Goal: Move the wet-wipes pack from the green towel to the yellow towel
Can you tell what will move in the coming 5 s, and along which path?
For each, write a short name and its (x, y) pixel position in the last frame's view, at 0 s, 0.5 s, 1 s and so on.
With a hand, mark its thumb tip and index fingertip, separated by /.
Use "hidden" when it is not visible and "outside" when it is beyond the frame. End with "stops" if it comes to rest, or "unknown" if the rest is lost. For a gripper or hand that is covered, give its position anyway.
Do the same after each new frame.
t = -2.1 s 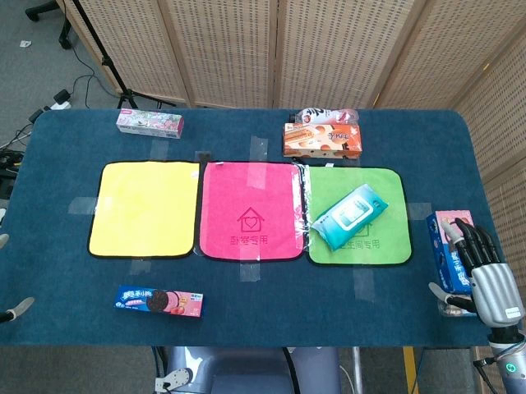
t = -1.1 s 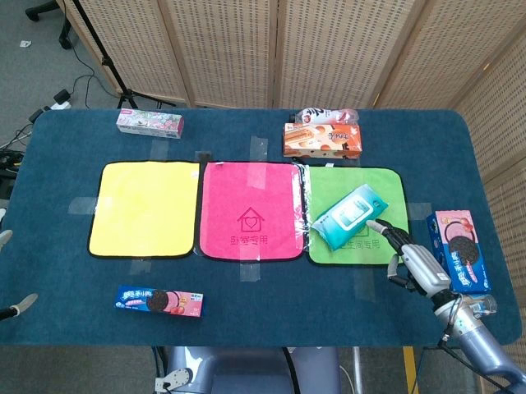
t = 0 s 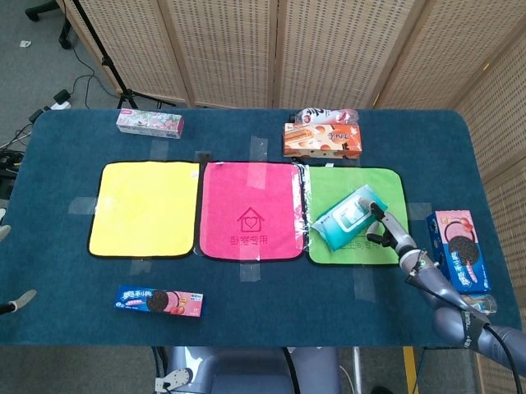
teal wet-wipes pack: (349, 218) (308, 229) (276, 235) (265, 236) (265, 234) (265, 234) (265, 234) (255, 224) (246, 214) stops
left robot hand: (35, 291)/(10, 227) (35, 292)/(9, 227) (33, 290)/(6, 226) (33, 287)/(8, 223) (37, 285)/(13, 221) (40, 286)/(19, 222) (42, 286)/(20, 222) (39, 285)/(17, 221) (37, 284)/(14, 220) (36, 284)/(14, 220) (48, 276)/(38, 212)
right robot hand: (376, 222)/(359, 199) (335, 230)/(317, 207) (296, 230)/(279, 207) (270, 223)/(255, 197) (256, 217)/(241, 186) (300, 273)/(268, 226) (296, 264)/(266, 221) (271, 256)/(245, 207) (253, 245)/(233, 193) (255, 240)/(238, 187) (314, 237)/(299, 177)

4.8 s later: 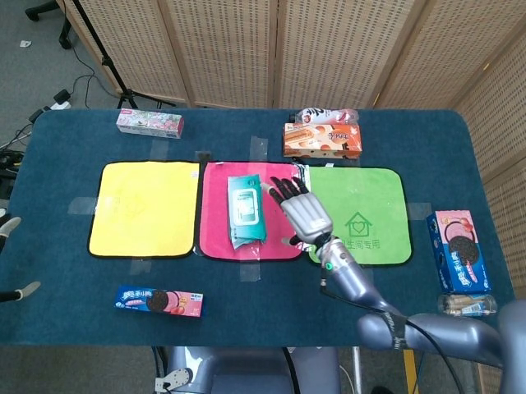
teal wet-wipes pack: (247, 211) (247, 211) (247, 211) (247, 211) (247, 211) (247, 211) (247, 211) (225, 209) (199, 212) (164, 210) (131, 208)
left robot hand: (39, 282)/(21, 218) (83, 262)/(91, 204) (173, 244)/(210, 208) (232, 242)/(269, 220) (264, 241)/(299, 218) (261, 241)/(290, 223) (262, 242)/(284, 223) (238, 238)/(258, 219) (208, 240)/(229, 222) (169, 239)/(191, 221) (136, 233)/(160, 210)
right robot hand: (283, 240)/(261, 184) (375, 238)/(378, 175) (458, 257)/(496, 197) (465, 256)/(507, 195) (469, 256)/(514, 195) (477, 252)/(523, 193) (478, 250)/(524, 192) (475, 251)/(523, 192) (470, 253)/(518, 193) (466, 255)/(511, 194) (461, 257)/(504, 197)

